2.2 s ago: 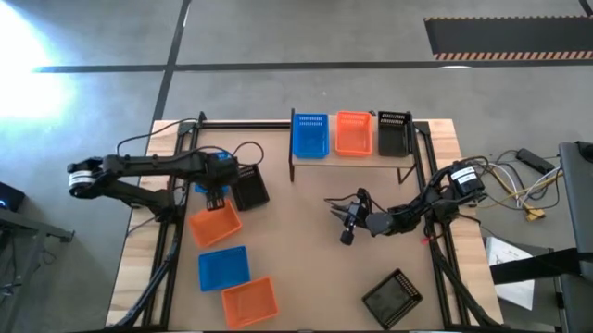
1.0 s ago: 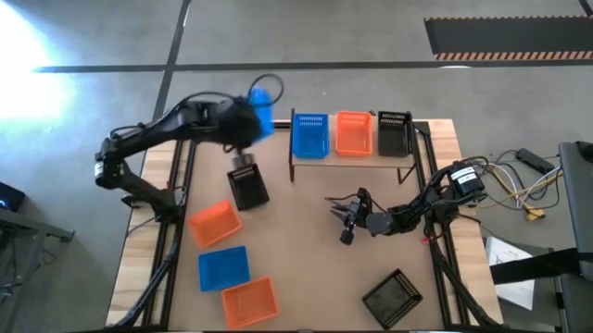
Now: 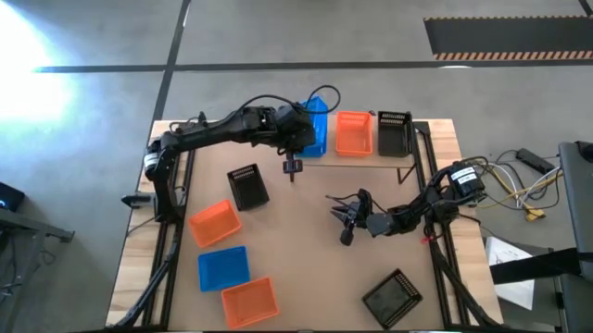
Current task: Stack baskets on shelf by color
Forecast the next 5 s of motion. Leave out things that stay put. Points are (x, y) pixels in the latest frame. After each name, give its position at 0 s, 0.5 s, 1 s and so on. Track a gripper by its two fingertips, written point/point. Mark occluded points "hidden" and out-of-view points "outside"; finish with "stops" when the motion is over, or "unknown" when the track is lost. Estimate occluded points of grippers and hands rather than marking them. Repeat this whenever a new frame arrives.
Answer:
black basket: (248, 187) (248, 187) (248, 187) (248, 187) (257, 194) (265, 202) (296, 211) (326, 219) (345, 224) stops
robot's left gripper: (307, 142)/(307, 143) (306, 135)/(306, 145) (264, 162)/(265, 171) (250, 188)/(252, 196) (260, 204)/(260, 212) (268, 224)/(268, 225) (303, 249)/(303, 249) (338, 242)/(338, 242) (336, 241)/(336, 241) (337, 241)/(337, 241) (335, 226)/(334, 227)
robot's right gripper: (330, 210)/(331, 208) (330, 210)/(331, 208) (341, 217)/(342, 215) (344, 214)/(345, 212) (337, 215)/(338, 212) (340, 217)/(341, 214) (353, 228)/(353, 223) (347, 252)/(349, 241) (382, 233)/(381, 222) (358, 239)/(357, 229) (356, 237)/(356, 237)

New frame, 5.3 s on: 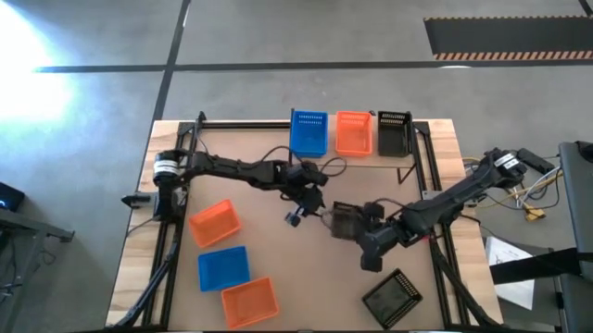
black basket: (348, 222) (364, 185) (380, 149) (389, 127) (392, 127) (396, 130) stops
robot's right gripper: (355, 241)/(355, 241) (360, 201)/(360, 201) (387, 122)/(387, 122) (374, 125)/(374, 125) (379, 122)/(379, 122) (382, 120)/(382, 120) (388, 128)/(389, 128) (387, 127)/(392, 126) (376, 133)/(382, 128) (390, 154)/(394, 148) (391, 165)/(396, 158)

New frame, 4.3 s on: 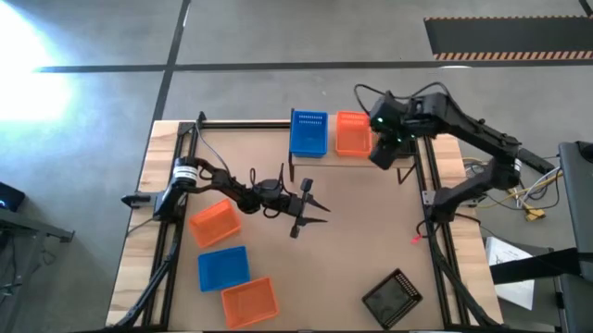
orange basket: (249, 302) (249, 302) (249, 302) (249, 302) (249, 302) (249, 302) (263, 294) (317, 249) (345, 176) (356, 130) (356, 129)
black basket: (392, 299) (392, 299) (392, 299) (392, 299) (392, 299) (392, 299) (392, 299) (392, 299) (392, 306) (393, 313) (393, 315)
robot's left gripper: (330, 211)/(327, 220) (330, 211)/(327, 220) (325, 207)/(323, 216) (282, 221)/(278, 228) (234, 287)/(228, 295) (228, 307)/(222, 314) (243, 307)/(240, 310) (291, 282)/(291, 283) (346, 146)/(346, 146) (347, 151)/(347, 151) (344, 145)/(344, 145)
robot's right gripper: (380, 146)/(385, 139) (400, 163)/(404, 157) (369, 189)/(372, 183) (342, 226)/(345, 218) (332, 255)/(334, 247) (323, 273)/(326, 263) (351, 299)/(352, 288) (350, 300)/(352, 290) (331, 284)/(335, 276) (331, 287)/(336, 280) (332, 292)/(338, 284)

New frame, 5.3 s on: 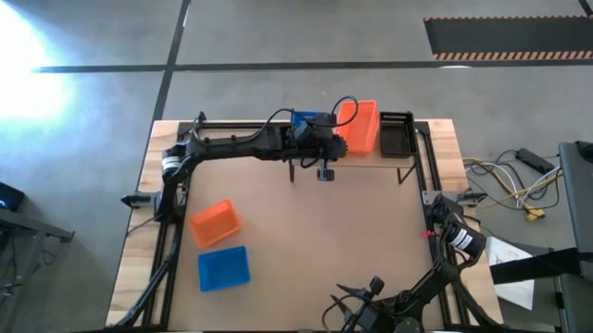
orange basket: (357, 127) (357, 126) (357, 125) (357, 123) (359, 118) (361, 119) (362, 128) (359, 137) (353, 142) stops
robot's left gripper: (346, 145)/(346, 145) (348, 137)/(348, 139) (347, 138)/(347, 140) (348, 144)/(348, 144) (348, 132)/(348, 132) (350, 138)/(350, 138) (349, 147)/(349, 147) (348, 151)/(347, 152) (334, 141)/(332, 149) (294, 174)/(293, 182) (276, 220)/(275, 229)
robot's right gripper: (333, 292)/(338, 284) (333, 292)/(338, 284) (333, 292)/(338, 284) (333, 293)/(338, 284) (332, 293)/(338, 285) (332, 293)/(337, 285) (332, 293)/(337, 285) (332, 293)/(337, 285) (334, 293)/(339, 285) (349, 256)/(355, 247) (365, 199)/(372, 192)

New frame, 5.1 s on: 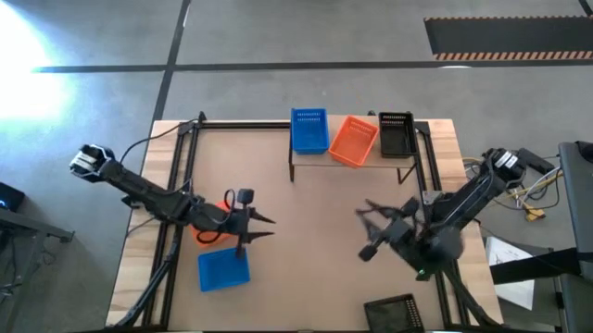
robot's left gripper: (275, 222)/(274, 230) (278, 228)/(278, 236) (284, 232)/(284, 240) stops
robot's right gripper: (359, 206)/(366, 199) (311, 195)/(315, 186) (333, 161)/(337, 153) (341, 161)/(344, 153) (344, 158)/(344, 157) (343, 162)/(344, 159) (348, 164)/(348, 164) (352, 158)/(352, 158) (353, 155)/(353, 149) (348, 205)/(349, 199) (371, 301)/(374, 297)

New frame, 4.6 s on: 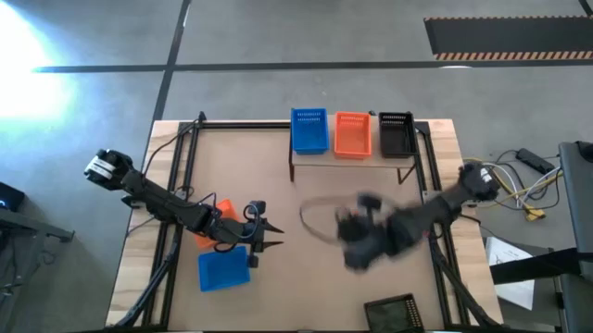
black basket: (393, 315) (393, 315) (393, 315) (380, 304) (365, 277) (363, 195) (397, 122) (401, 124) (401, 126) (400, 129) (398, 131)
robot's left gripper: (285, 234)/(284, 242) (285, 235)/(284, 243) (284, 235)/(283, 243) (283, 234)/(282, 242) (283, 234)/(283, 242) (285, 233)/(285, 241) (290, 211)/(291, 219) (292, 183)/(294, 191) (291, 185)/(293, 193) (291, 190)/(293, 198) (291, 190)/(293, 198)
robot's right gripper: (347, 228)/(348, 223) (375, 312)/(380, 307) (366, 331)/(377, 325) (369, 326)/(370, 325) (373, 299)/(373, 298) (368, 219)/(368, 219) (400, 152)/(400, 152) (405, 148)/(405, 148) (403, 148)/(403, 148) (403, 153)/(403, 153) (402, 153)/(402, 148)

